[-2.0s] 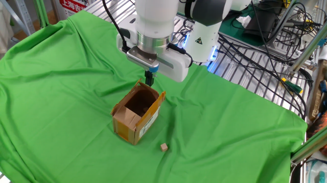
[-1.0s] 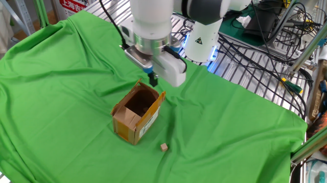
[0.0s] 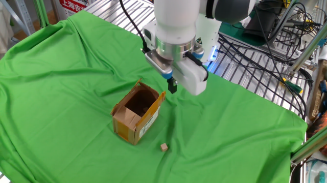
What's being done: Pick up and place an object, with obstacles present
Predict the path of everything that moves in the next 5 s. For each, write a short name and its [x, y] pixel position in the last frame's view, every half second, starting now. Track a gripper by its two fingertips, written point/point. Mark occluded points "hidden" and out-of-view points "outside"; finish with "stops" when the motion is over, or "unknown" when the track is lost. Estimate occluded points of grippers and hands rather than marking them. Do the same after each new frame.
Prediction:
gripper: [171, 92]/[171, 92] [168, 100]/[168, 100] [168, 100]/[168, 100] [168, 101]/[168, 101] [169, 101]/[169, 101] [170, 107]/[170, 107] [172, 118]/[172, 118] [174, 126]/[174, 126] [174, 133]/[174, 133] [172, 138]/[172, 138] [170, 141]/[170, 141]

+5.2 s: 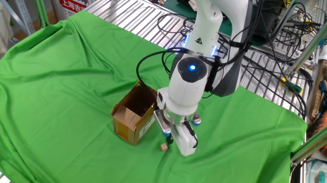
gripper: [169, 142]/[169, 142] [168, 144]/[168, 144] [167, 145]/[167, 145] [166, 145]/[166, 145] [166, 146]/[166, 146] [165, 146]/[165, 146] [165, 146]/[165, 146] [165, 146]/[165, 146] [164, 136]/[167, 157] stops

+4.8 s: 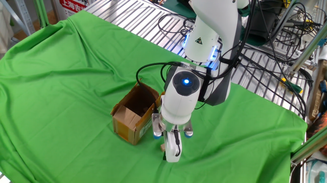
small wooden cube: [164, 147] [164, 147] [164, 147] [164, 147] [164, 147] [164, 146] [165, 144] [167, 140] [169, 133] [169, 124] [166, 114]
gripper: [163, 137]/[166, 158] [163, 137]/[166, 158] [163, 137]/[166, 158] [163, 137]/[166, 158] [163, 137]/[166, 158] [163, 137]/[166, 158] [164, 144]/[165, 148] [167, 140]/[167, 143] [168, 134]/[169, 137] [169, 124]/[171, 128] [166, 114]/[168, 118]

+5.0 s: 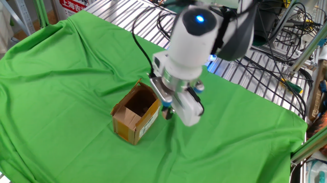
small wooden cube: [166, 114] [158, 110] [148, 107] [140, 106] [136, 106] [136, 106] [136, 106] [135, 104] [125, 97] [112, 89] [110, 92]
gripper: [166, 114]/[168, 118] [158, 109]/[161, 112] [148, 106]/[151, 109] [138, 105]/[141, 108] [135, 105]/[138, 108] [135, 105]/[138, 107] [135, 104]/[138, 108] [134, 102]/[137, 105] [119, 92]/[122, 95] [108, 87]/[111, 90] [101, 87]/[105, 89]

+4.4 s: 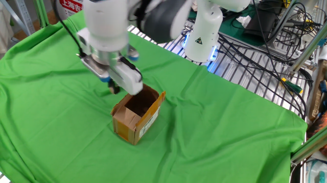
small wooden cube: [112, 89] [110, 91] [108, 93] [106, 95] [107, 99] [109, 103] [110, 106] [112, 110] stops
gripper: [112, 89]/[115, 91] [101, 87]/[104, 89] [102, 89]/[105, 91] [105, 96]/[108, 98] [106, 100]/[109, 102] [106, 103]/[109, 105] [106, 104]/[109, 106] [106, 104]/[109, 106] [98, 100]/[118, 111] [98, 92]/[118, 104] [102, 85]/[121, 97]

